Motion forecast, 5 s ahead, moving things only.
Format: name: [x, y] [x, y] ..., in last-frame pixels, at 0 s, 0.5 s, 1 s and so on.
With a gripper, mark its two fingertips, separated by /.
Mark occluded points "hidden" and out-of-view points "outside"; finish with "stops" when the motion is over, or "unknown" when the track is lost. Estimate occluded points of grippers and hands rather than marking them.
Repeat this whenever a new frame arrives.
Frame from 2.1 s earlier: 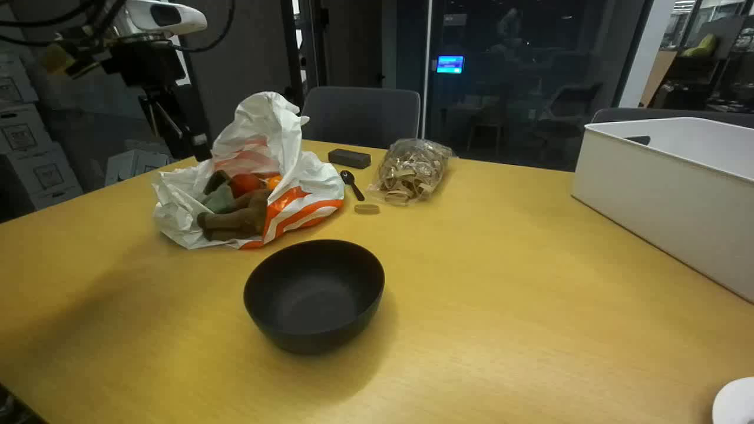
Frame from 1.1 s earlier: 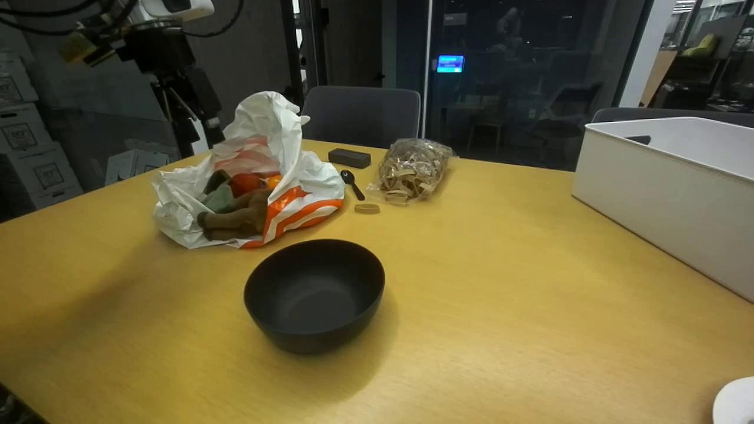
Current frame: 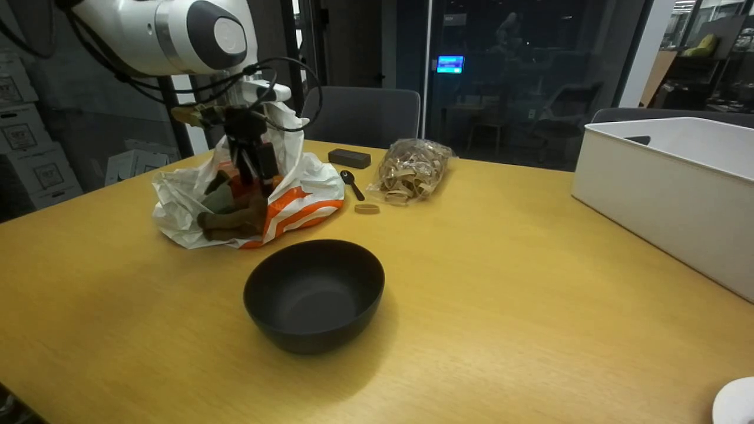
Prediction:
white and orange plastic bag: [251, 180] [252, 182] [256, 180] [248, 176] [234, 173] [238, 177] [234, 173] [229, 180] stops
brown plush animal: [244, 213] [245, 215] [251, 212] [245, 187] [224, 164] [207, 172] [213, 157] [235, 126] [298, 154] [342, 186] [375, 216]
red plush radish with green leaves: [232, 190] [233, 192] [237, 190] [226, 172] hidden [237, 192] hidden hidden hidden hidden hidden
gripper: [269, 194]/[249, 185] [277, 218]/[263, 211] [277, 207]/[272, 204] [273, 172]/[269, 171] [243, 148]/[237, 146] [218, 164]/[211, 161] [222, 156]/[215, 153] [252, 112]/[244, 110] [312, 146]/[305, 145] [365, 186]/[360, 186] [399, 187]/[387, 185]

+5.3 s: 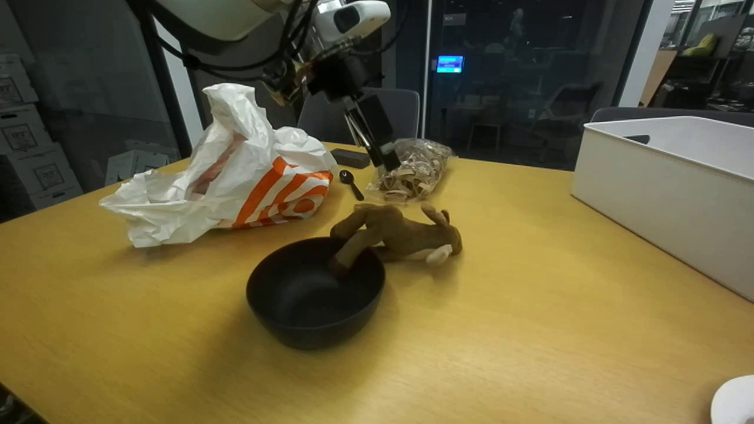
gripper: [395, 168]/[382, 165] [336, 129]/[318, 128] [283, 111]/[257, 112] [278, 75]/[251, 89] [237, 97]/[197, 103] [208, 147]/[162, 143] [234, 170]/[196, 168] [257, 174]/[230, 168] [275, 179]/[250, 175] [266, 185]/[239, 181] [259, 190]/[237, 187]

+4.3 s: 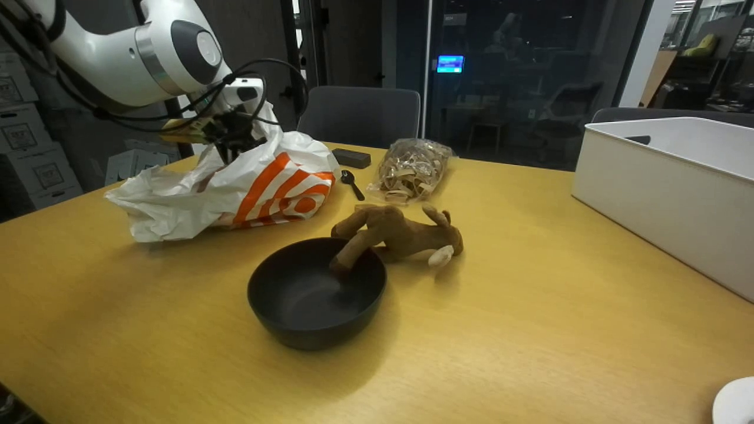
red plush radish with green leaves: hidden hidden hidden hidden [224, 158] [213, 142] [224, 115] [247, 111] [278, 160] [309, 206] [325, 209]
gripper: [274, 184]/[248, 180] [261, 188]/[234, 184] [255, 190]/[243, 188] [250, 185]/[247, 184] [250, 164]/[247, 163] [226, 129]/[221, 128] [244, 92]/[239, 90] [264, 78]/[259, 76] [300, 147]/[297, 145] [334, 187]/[332, 184] [349, 195]/[349, 192]

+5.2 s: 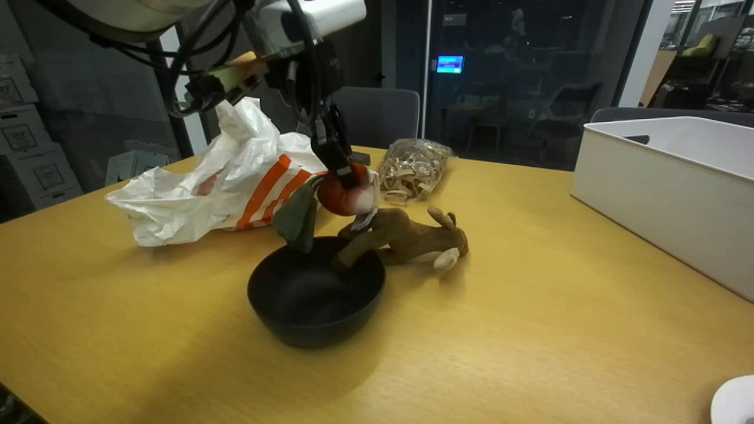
red plush radish with green leaves: [329, 203] [345, 195] [343, 199] [344, 213] [344, 220] stops
gripper: [353, 186]/[353, 184] [368, 176]/[369, 174] [362, 188]/[364, 186] [360, 193]/[373, 181] [350, 154]/[366, 131] [297, 115]/[300, 97] [247, 96]/[236, 82] [220, 109]/[195, 93] [218, 158]/[186, 146] [243, 179]/[212, 174] [270, 195]/[248, 190]

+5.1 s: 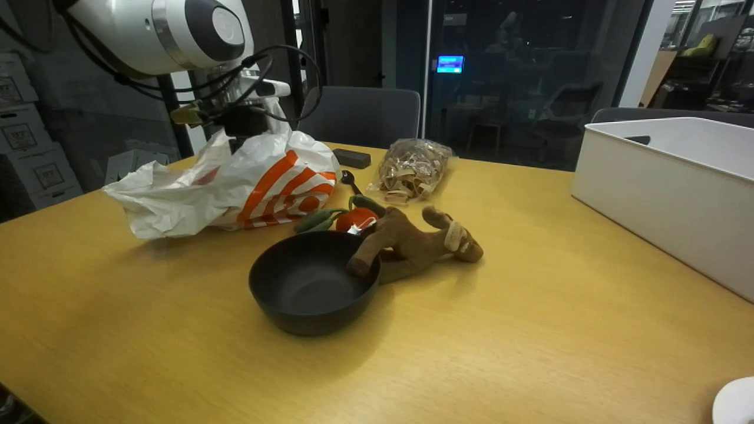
white and orange plastic bag: [232, 178] [237, 173] [238, 174] [239, 170] [240, 162] [236, 173] [233, 180] stops
green apple: hidden hidden hidden hidden hidden [252, 123] [249, 115] [251, 172] [246, 227] [303, 277] [303, 284]
gripper: [274, 195]/[254, 189] [297, 192]/[286, 181] [300, 200]/[294, 190] [302, 188]/[296, 179] [287, 153]/[275, 139] [248, 124]/[229, 107] [254, 118]/[229, 101] [254, 167]/[230, 146] [243, 230]/[225, 209] [271, 217]/[247, 200] [269, 168]/[238, 158]

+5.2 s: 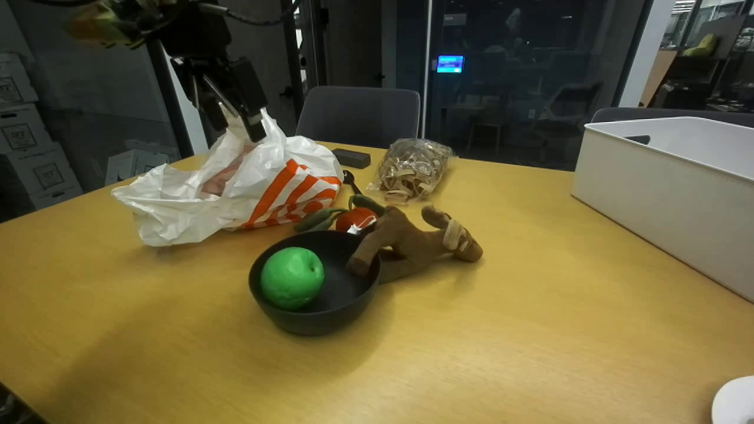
green apple: [292, 278] [298, 269] [319, 264] [315, 265] [297, 271] [308, 266] stops
gripper: [259, 139]/[224, 130] [235, 124]/[198, 112] [247, 155]/[214, 142] [264, 175]/[236, 166] [285, 182]/[262, 174] [296, 185]/[278, 178] [295, 182]/[289, 179] [298, 180]/[294, 178] [303, 172]/[287, 165] [307, 175]/[288, 167] [311, 182]/[296, 175]

